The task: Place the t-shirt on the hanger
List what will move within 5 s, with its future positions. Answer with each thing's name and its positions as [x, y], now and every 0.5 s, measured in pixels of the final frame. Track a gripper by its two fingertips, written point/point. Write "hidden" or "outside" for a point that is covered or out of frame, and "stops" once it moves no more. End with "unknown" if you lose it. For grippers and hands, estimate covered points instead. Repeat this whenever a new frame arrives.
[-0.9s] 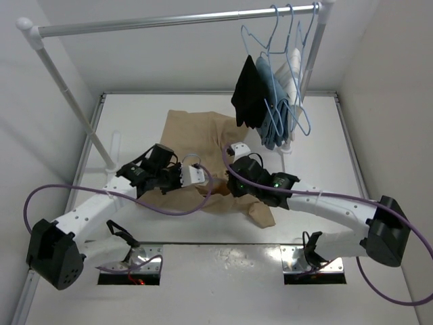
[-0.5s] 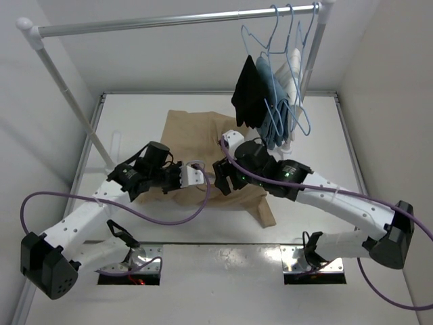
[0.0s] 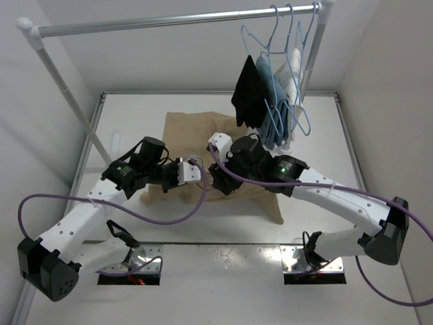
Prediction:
tan t-shirt: [206, 165] [209, 178] [210, 173] [208, 145] [212, 128] [225, 120] [234, 118] [236, 118] stops
light blue hanger: [206, 177] [210, 167] [214, 143] [212, 98] [222, 70] [250, 50] [256, 50] [255, 55] stops
robot's left gripper: [189, 181]/[189, 182] [185, 173]/[186, 174] [165, 137]/[175, 157] [143, 120]/[164, 139] [142, 139]/[163, 156] [144, 142]/[165, 158] [145, 143]/[166, 159] [145, 142]/[166, 159] [146, 144]/[167, 160] [147, 145]/[168, 161] [150, 151]/[170, 166]
robot's right gripper: [214, 184]/[222, 174] [218, 178]/[219, 177] [224, 156]/[225, 156] [219, 114]/[220, 113] [225, 80]/[226, 79] [257, 63]/[258, 63] [263, 55]/[264, 54] [258, 67]/[260, 67] [248, 65]/[279, 57] [277, 77]/[317, 64] [246, 158]/[258, 136]

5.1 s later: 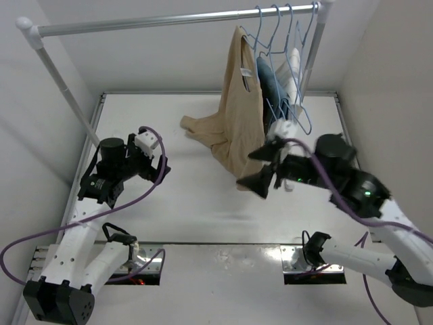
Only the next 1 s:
robot's left gripper: [151, 153]/[170, 168] [150, 163]/[169, 177] [144, 165]/[165, 177]
robot's right gripper: [237, 179]/[248, 155] [244, 215]/[260, 201] [262, 202]/[286, 204]

